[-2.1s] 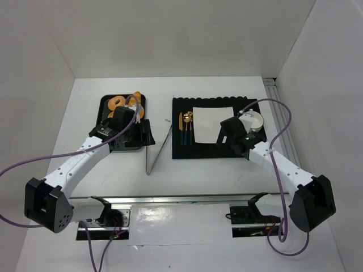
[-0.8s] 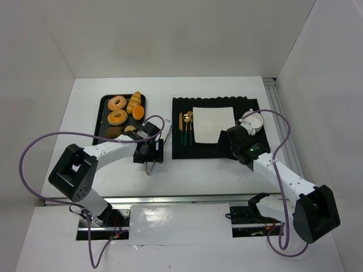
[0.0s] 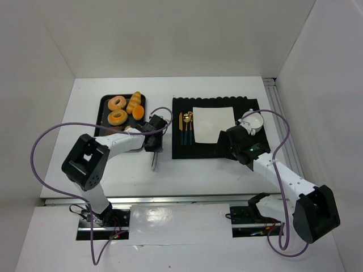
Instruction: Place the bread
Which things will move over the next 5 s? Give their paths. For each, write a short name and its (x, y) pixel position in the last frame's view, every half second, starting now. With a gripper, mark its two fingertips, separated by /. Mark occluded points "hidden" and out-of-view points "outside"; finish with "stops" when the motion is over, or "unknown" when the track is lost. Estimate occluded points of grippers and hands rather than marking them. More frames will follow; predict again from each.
metal tongs: (157, 144) (148, 133) (137, 135) (130, 133) (130, 133) (131, 134) (130, 135) (131, 135) (132, 137) (132, 136) (143, 128)
robot's left gripper: (154, 150)/(159, 150) (150, 129)/(153, 129) (130, 144)/(141, 142) (123, 145)/(135, 142) (125, 144)/(135, 141) (126, 144)/(136, 141) (124, 145)/(135, 142) (124, 145)/(136, 142) (128, 147)/(140, 144) (127, 146)/(137, 143) (128, 134)/(136, 133)
robot's right gripper: (217, 150)/(235, 155) (216, 150)/(234, 155) (215, 152)/(233, 156) (214, 150)/(232, 154) (214, 150)/(232, 154) (213, 151)/(231, 154) (211, 151)/(229, 154) (208, 151)/(226, 153) stops

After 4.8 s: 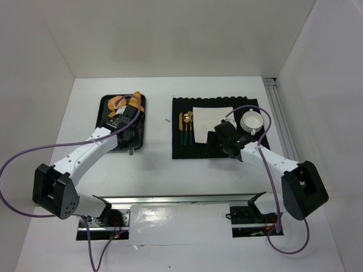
metal tongs: (130, 135) (160, 118) (209, 117) (213, 122) (199, 120) (119, 125) (104, 141) (109, 141) (108, 133) (153, 128) (188, 132)
round golden bun: hidden (169, 101) (224, 107) (228, 117) (228, 121) stops
dark brown croissant: hidden hidden (114, 133) (114, 133) (114, 133) (114, 133) (114, 133) (117, 134) (114, 122) (169, 118) (204, 125)
robot's left gripper: (128, 145)/(135, 143) (156, 121)/(163, 121) (205, 119)/(211, 121) (207, 125)/(216, 128) (193, 118)/(203, 121) (108, 133)/(120, 130) (100, 152)/(111, 145) (106, 148)/(114, 142) (105, 144)/(111, 140) (144, 132)/(151, 131) (185, 136)/(191, 136)
robot's right gripper: (207, 152)/(225, 154) (220, 138)/(239, 143) (241, 134)/(262, 144) (244, 135)/(265, 145) (243, 135)/(264, 144) (233, 132)/(254, 139) (227, 131)/(248, 137) (226, 132)/(247, 138) (226, 132)/(246, 138) (227, 132)/(247, 137) (231, 128)/(252, 136)

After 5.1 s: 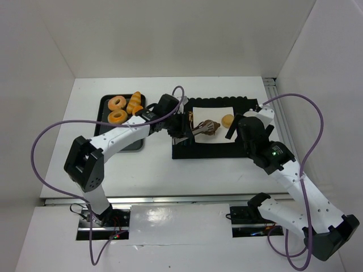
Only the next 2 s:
metal tongs: (193, 133) (196, 127) (169, 121) (155, 139) (155, 144)
robot's left gripper: (187, 136)/(193, 136) (187, 130)/(197, 131) (165, 124)/(175, 124) (147, 148)/(159, 146) (150, 141)/(168, 139)
robot's right gripper: (232, 129)/(252, 136) (232, 129)/(252, 136) (232, 129)/(252, 136) (229, 131)/(249, 138) (222, 136)/(241, 142)

